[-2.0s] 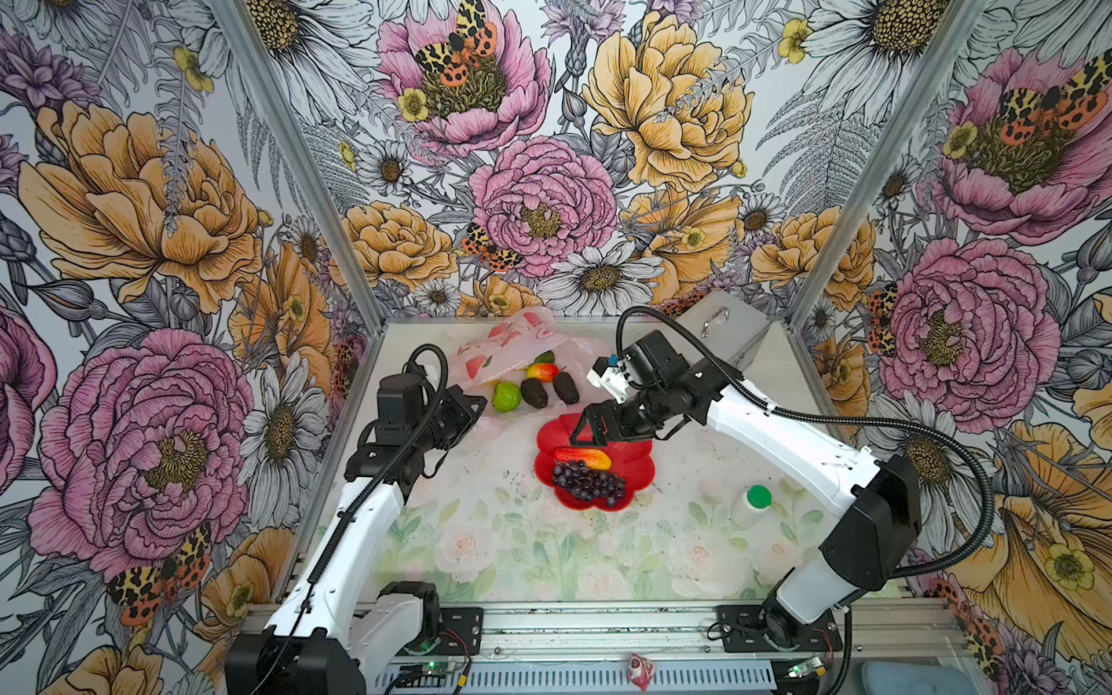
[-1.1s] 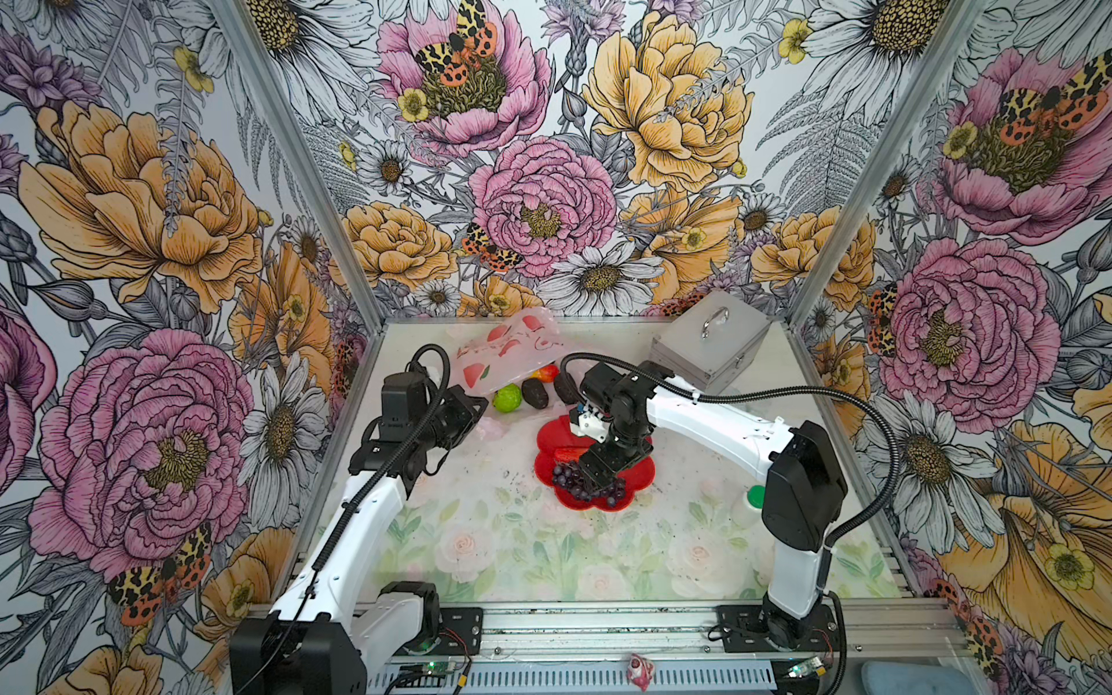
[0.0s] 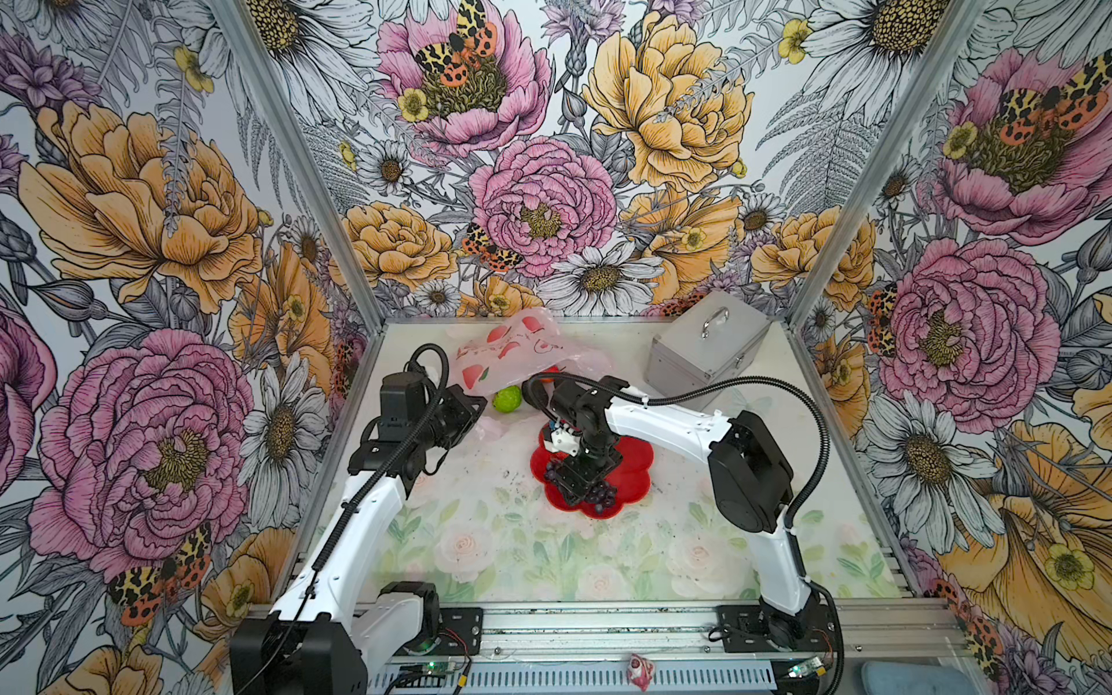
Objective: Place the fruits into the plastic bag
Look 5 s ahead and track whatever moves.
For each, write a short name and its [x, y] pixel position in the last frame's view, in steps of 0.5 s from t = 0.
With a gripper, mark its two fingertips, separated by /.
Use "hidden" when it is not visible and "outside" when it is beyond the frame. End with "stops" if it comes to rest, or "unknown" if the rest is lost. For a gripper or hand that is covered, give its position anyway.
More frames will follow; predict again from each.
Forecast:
purple grape bunch: [582, 488] [582, 487] [586, 484] [591, 481] [591, 473] [589, 461] [578, 429] [564, 393] [549, 367] [540, 393] [544, 405]
robot's left gripper: [485, 401]/[485, 401] [485, 401]/[486, 401] [487, 398]/[487, 397] [490, 396]/[490, 396] [494, 397]/[495, 396] [496, 391]/[497, 391] [497, 389]/[497, 389] [499, 383]/[500, 382] [503, 375]/[504, 375] [504, 365]/[504, 364] [525, 375]/[526, 374]
robot's right gripper: [570, 502]/[596, 479] [570, 501]/[595, 475] [570, 497]/[594, 473] [575, 488]/[591, 474] [579, 475]/[593, 467] [573, 458]/[586, 454] [568, 436]/[581, 433] [551, 376]/[562, 376] [528, 359]/[538, 362] [521, 386]/[530, 394] [525, 396]/[535, 406]

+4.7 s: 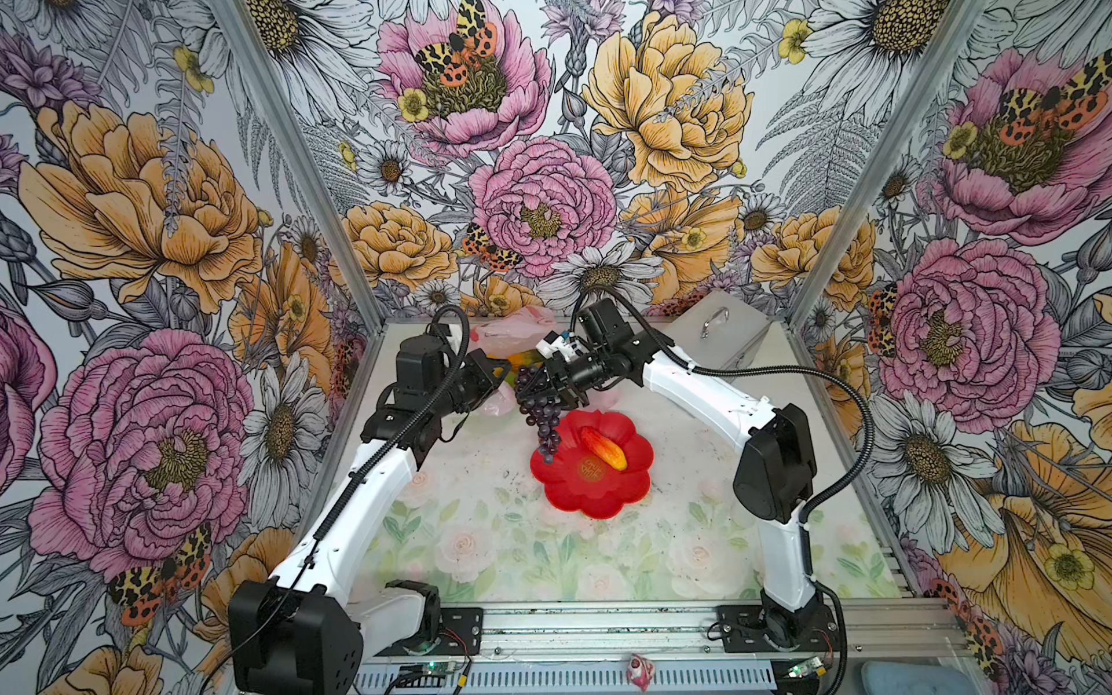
purple grape bunch: [540, 407] [547, 403] [544, 396] [542, 387] [543, 377] [538, 376] stops
green fruit: [516, 379] hidden hidden [520, 401] [515, 398] [509, 399] stops
robot's left gripper: [510, 364]/[511, 364] [529, 386]/[529, 386] [537, 416]/[537, 416] [535, 421]/[535, 421] [520, 376]/[521, 376] stops
robot's right gripper: [521, 397]/[530, 406] [529, 394]/[538, 405] [524, 378]/[533, 391] [528, 361]/[534, 376] [534, 358]/[541, 374] [529, 352]/[540, 377] [522, 337]/[535, 370] [518, 337]/[534, 371] [519, 351]/[537, 385] [524, 363]/[546, 393] [550, 382]/[579, 394]

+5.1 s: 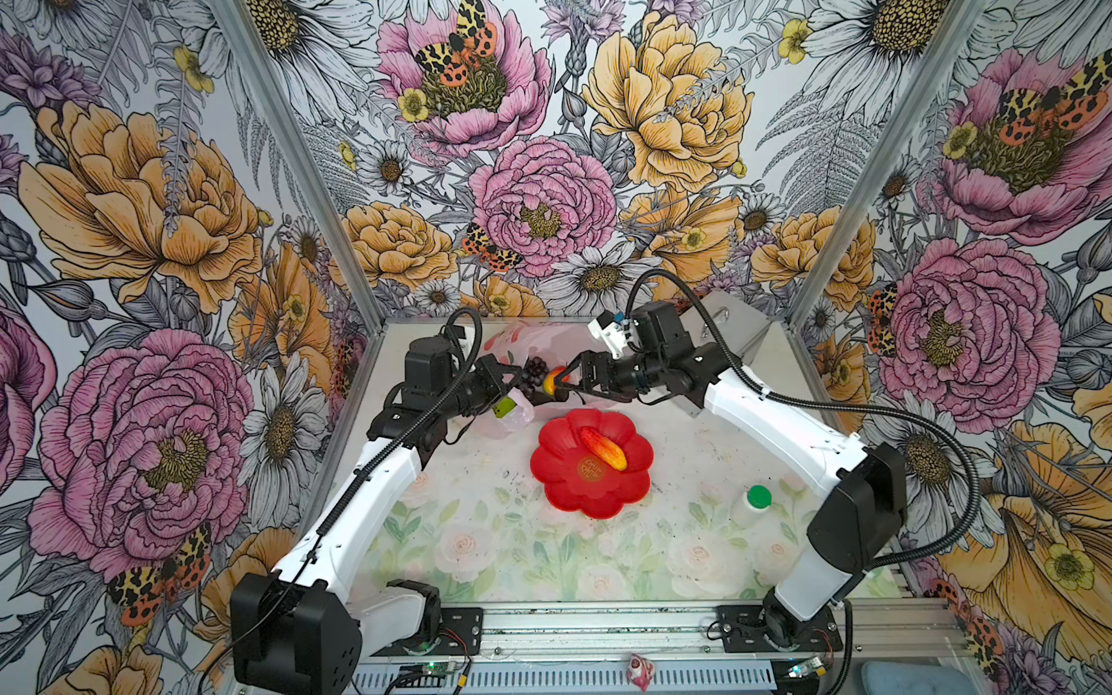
long red-yellow mango: [603, 448] [603, 448] [603, 448] [603, 448] [605, 448] [606, 448] [606, 453] [609, 467] [595, 453] [572, 424] [553, 399]
robot's right gripper: [556, 382]/[586, 390] [588, 403]/[623, 387] [599, 440]/[626, 421] [593, 452]/[615, 437] [599, 459]/[621, 444] [602, 465]/[622, 450] [607, 466]/[618, 458] [607, 485]/[619, 479] [595, 493]/[607, 492] [569, 440]/[581, 444] [548, 412]/[559, 417]

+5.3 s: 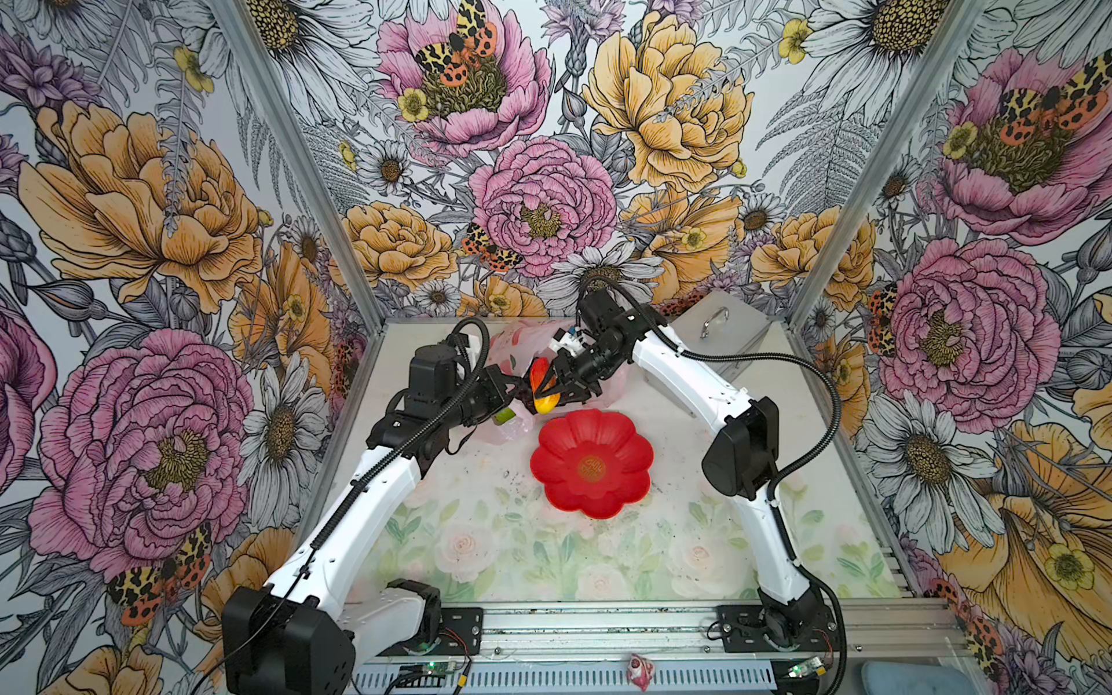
long red-yellow mango: [542, 384] [541, 376] [536, 371] [528, 375] [525, 377] stops
robot's left gripper: [522, 382]/[523, 382] [524, 384]/[524, 384] [523, 385]/[524, 384] [517, 384]/[518, 383] [516, 383]/[516, 383] [516, 382]/[516, 382] [515, 385]/[516, 385] [503, 380]/[503, 380] stops
robot's right gripper: [537, 397]/[548, 403] [534, 375]/[545, 381] [525, 370]/[538, 373] [522, 386]/[534, 387] [517, 387]/[531, 390] [513, 387]/[530, 389] [510, 380]/[529, 383] [514, 362]/[536, 365] [548, 354]/[573, 352] [600, 388]/[635, 379] [600, 399]/[633, 392]

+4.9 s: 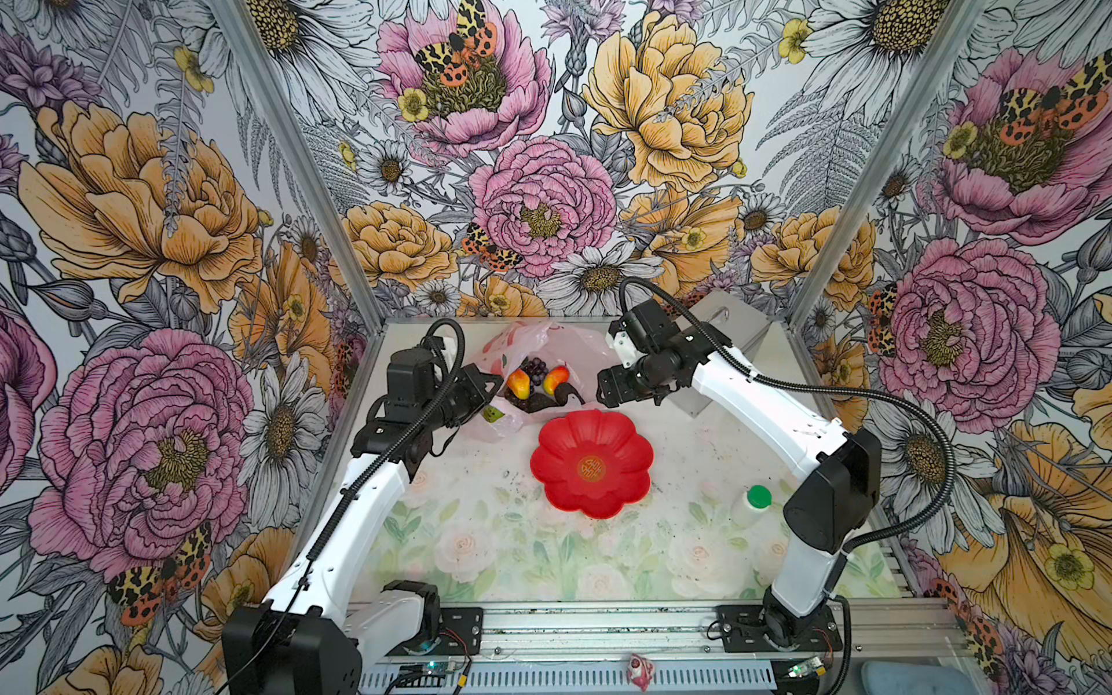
purple grape bunch: [533, 370] [533, 370] [533, 370] hidden hidden hidden hidden hidden hidden hidden [596, 377]
long red-yellow mango: [518, 382] [518, 382] [516, 379] [512, 372] [507, 365] hidden hidden hidden hidden hidden [580, 360]
pink plastic bag: [542, 368] [542, 368] [538, 367] [529, 362] [520, 358] [544, 341] [572, 341] [595, 345] [594, 346] [587, 355] [575, 370]
robot's left gripper: [501, 380]/[501, 379] [500, 379]/[500, 378] [499, 379]/[500, 378] [495, 378]/[496, 378] [469, 326]/[469, 325] [490, 242]/[490, 241] [550, 259]/[551, 258] [565, 275]/[568, 271] [548, 286]/[569, 255] [465, 297]/[489, 265] [460, 339]/[488, 310]
robot's right gripper: [600, 397]/[634, 390] [602, 389]/[633, 383] [605, 379]/[629, 376] [615, 366]/[616, 366] [592, 297]/[593, 297] [594, 242]/[595, 242] [599, 254]/[599, 254] [601, 276]/[601, 276] [610, 270]/[634, 280] [700, 274]/[730, 290] [705, 306]/[737, 321]

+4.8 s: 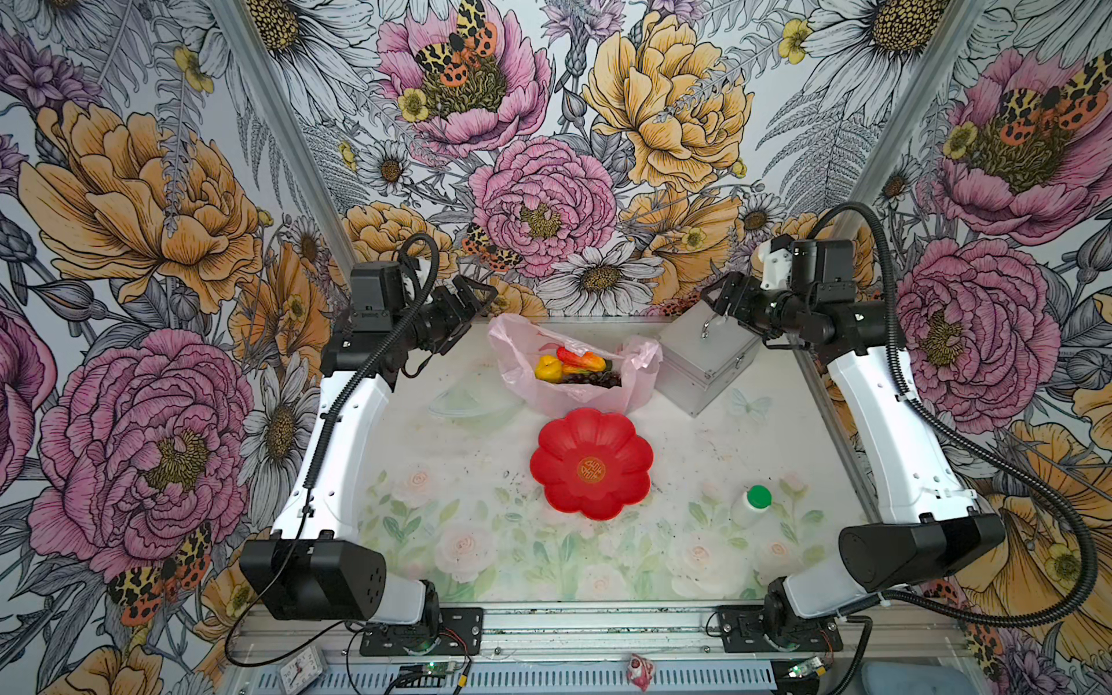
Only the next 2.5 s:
robot's left gripper: [470, 322]/[495, 292] [403, 392]/[441, 364] [378, 428]/[422, 405] [394, 425]/[438, 410] [412, 409]/[454, 401] [413, 407]/[456, 400]
robot's right gripper: [703, 293]/[732, 310] [727, 355]/[763, 364] [729, 409]/[769, 414] [719, 406]/[758, 407] stops

